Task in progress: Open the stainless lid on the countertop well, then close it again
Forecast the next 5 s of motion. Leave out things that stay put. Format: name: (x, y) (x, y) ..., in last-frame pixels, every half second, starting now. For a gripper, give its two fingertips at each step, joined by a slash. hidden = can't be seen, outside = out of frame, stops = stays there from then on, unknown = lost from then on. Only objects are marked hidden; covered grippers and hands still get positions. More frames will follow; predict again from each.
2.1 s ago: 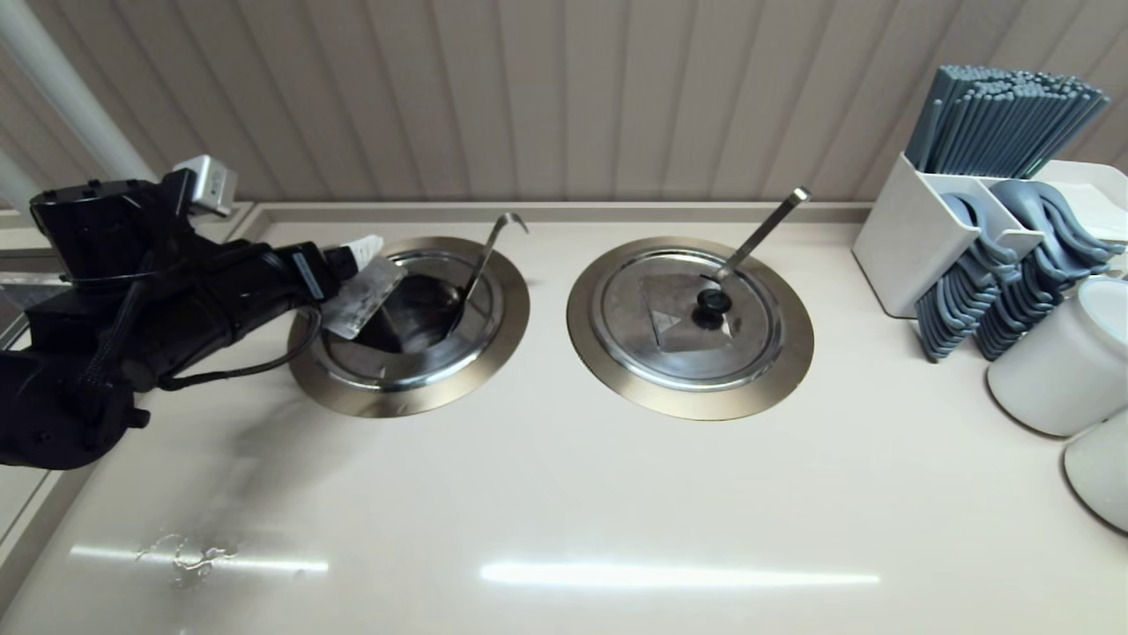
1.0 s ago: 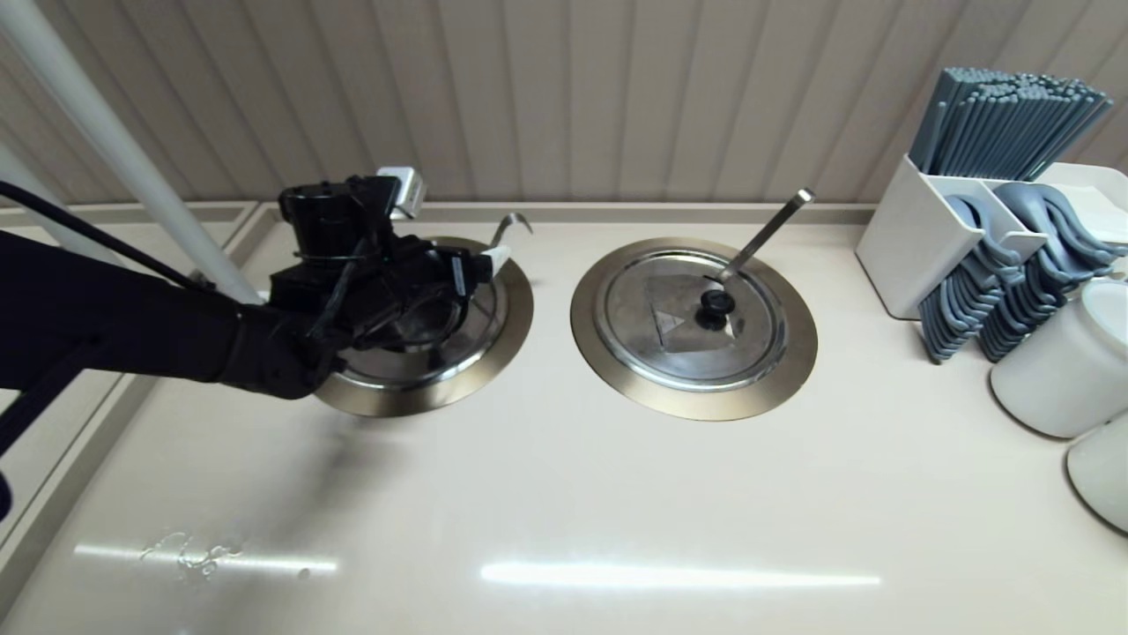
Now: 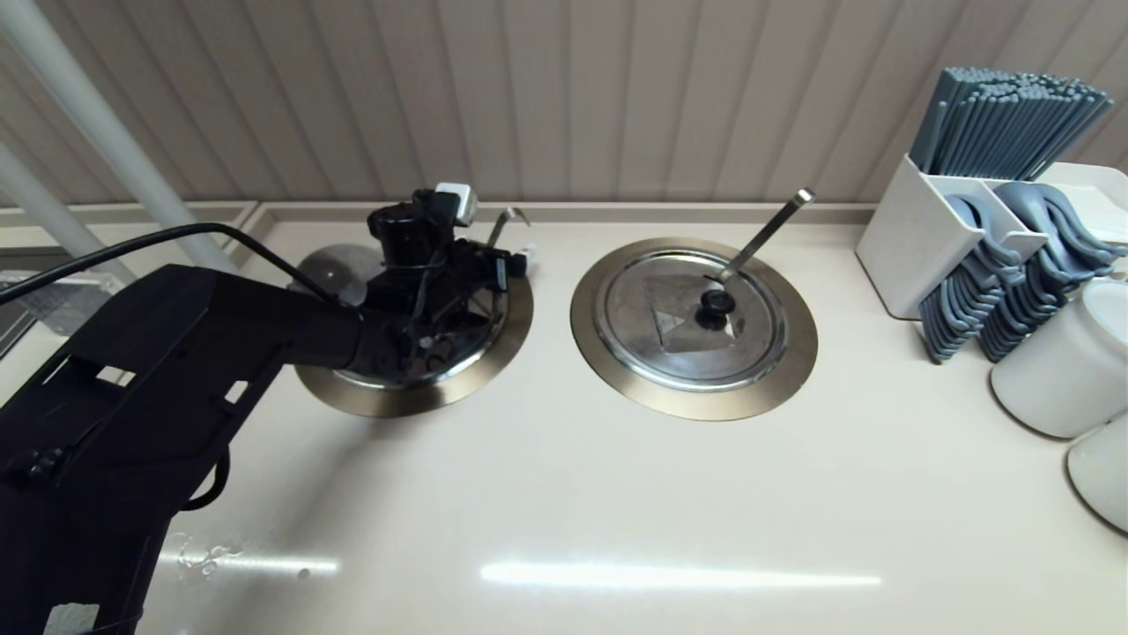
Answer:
steel ladle with hooked handle: (481, 277) (478, 272) (465, 265) (427, 234) (392, 202) (400, 202) (413, 213) (407, 223) stops
robot's left gripper: (467, 237)/(534, 246) (479, 234)/(511, 237) (481, 240)/(493, 241) (433, 192)/(446, 193) (402, 161)/(415, 160) (420, 160)/(432, 158) (432, 185)/(444, 182) (415, 197)/(428, 196) (420, 187)/(432, 185) (422, 209)/(434, 207) (414, 203)/(426, 202)

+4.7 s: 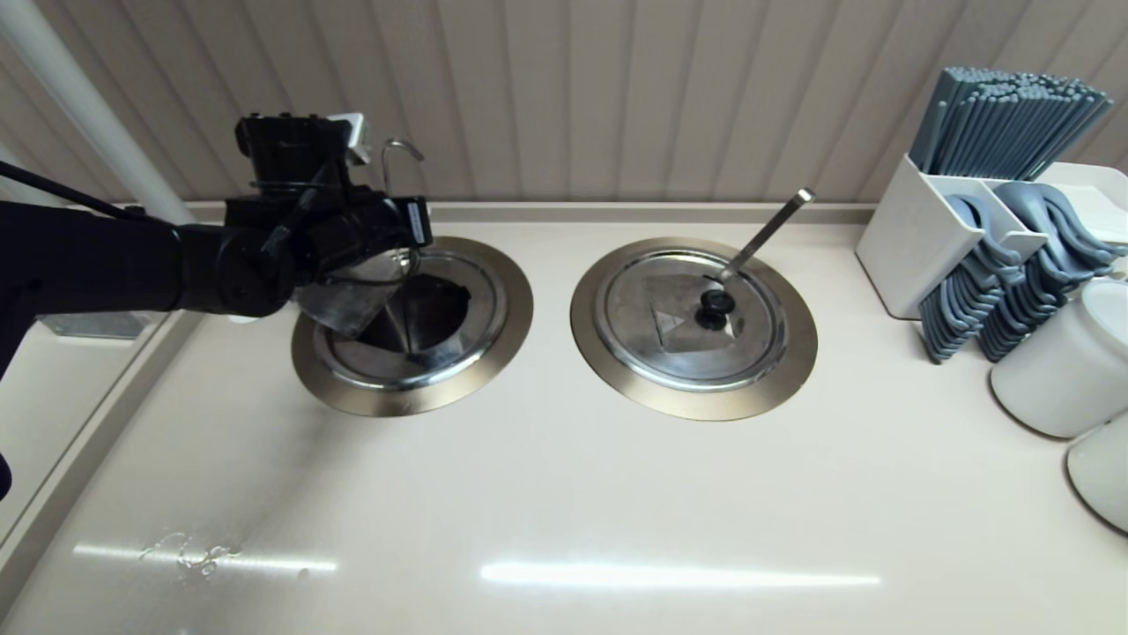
steel ladle with hooked handle: (395, 229) (408, 228) (421, 237) (413, 241) (409, 244) (426, 248) (410, 248) (406, 253) (442, 265) (456, 263) (469, 266)
robot's left gripper: (411, 209)/(423, 208) (425, 199)/(437, 197) (446, 213)/(458, 211) (416, 231)/(428, 231) (422, 214)/(434, 214) (448, 222)/(460, 221) (425, 232)/(437, 232) (418, 231)/(430, 231) (448, 247)/(460, 247) (437, 242)/(478, 243) (430, 238)/(489, 237)

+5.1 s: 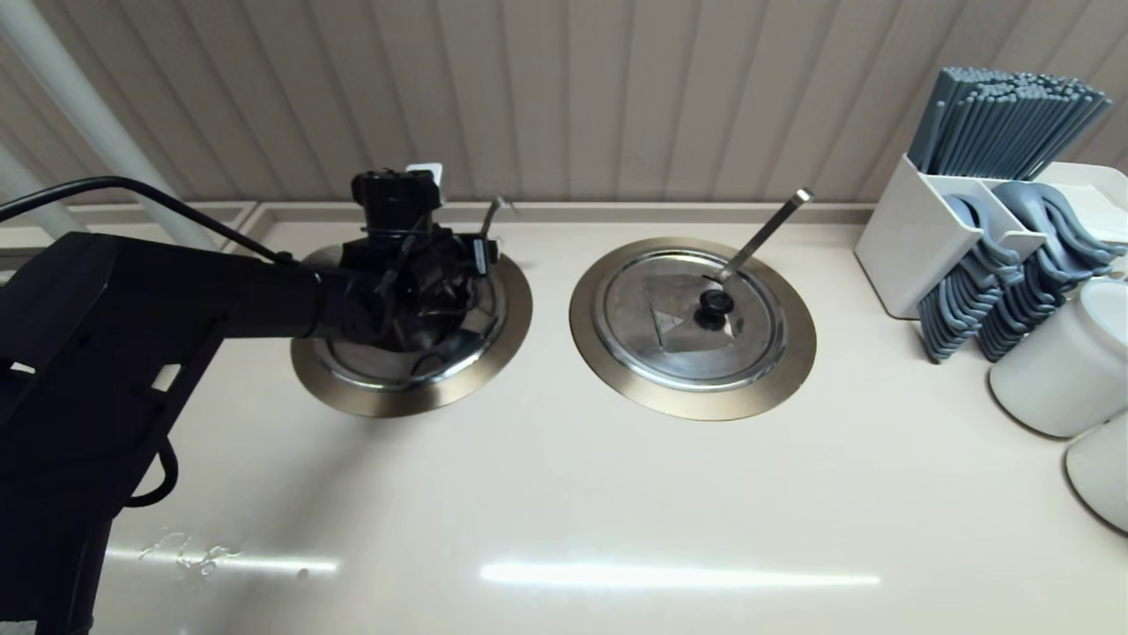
robot's left gripper: (434, 240)/(496, 239) (444, 246)/(513, 244) (439, 255)/(510, 254) (424, 258)/(499, 260) (341, 235)/(425, 228) (235, 281)/(309, 229) (264, 292)/(328, 244) (289, 311)/(352, 271) (287, 301)/(349, 261) (290, 285)/(349, 245) (295, 273)/(354, 232)

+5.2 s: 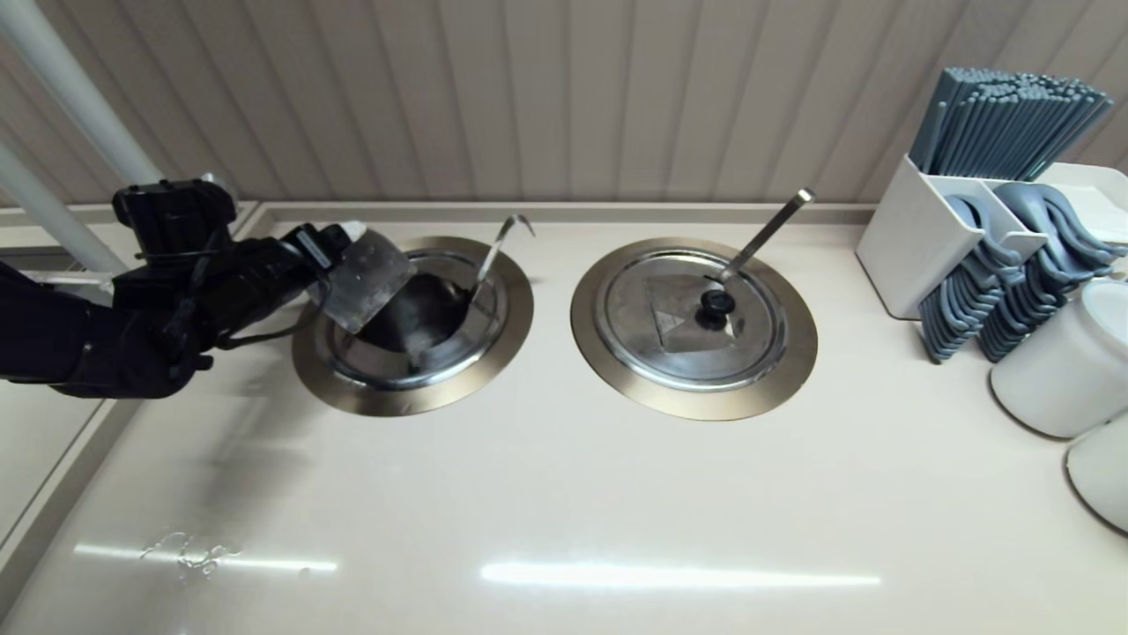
hinged stainless lid with black knob: (361, 279) (379, 274) (400, 289) (421, 305) stops
robot's left gripper: (300, 268)/(360, 226) (322, 259)/(383, 216) (339, 261)/(400, 216) (356, 278)/(418, 235) (344, 282)/(418, 252) (261, 300)/(320, 292) outside outside outside outside outside

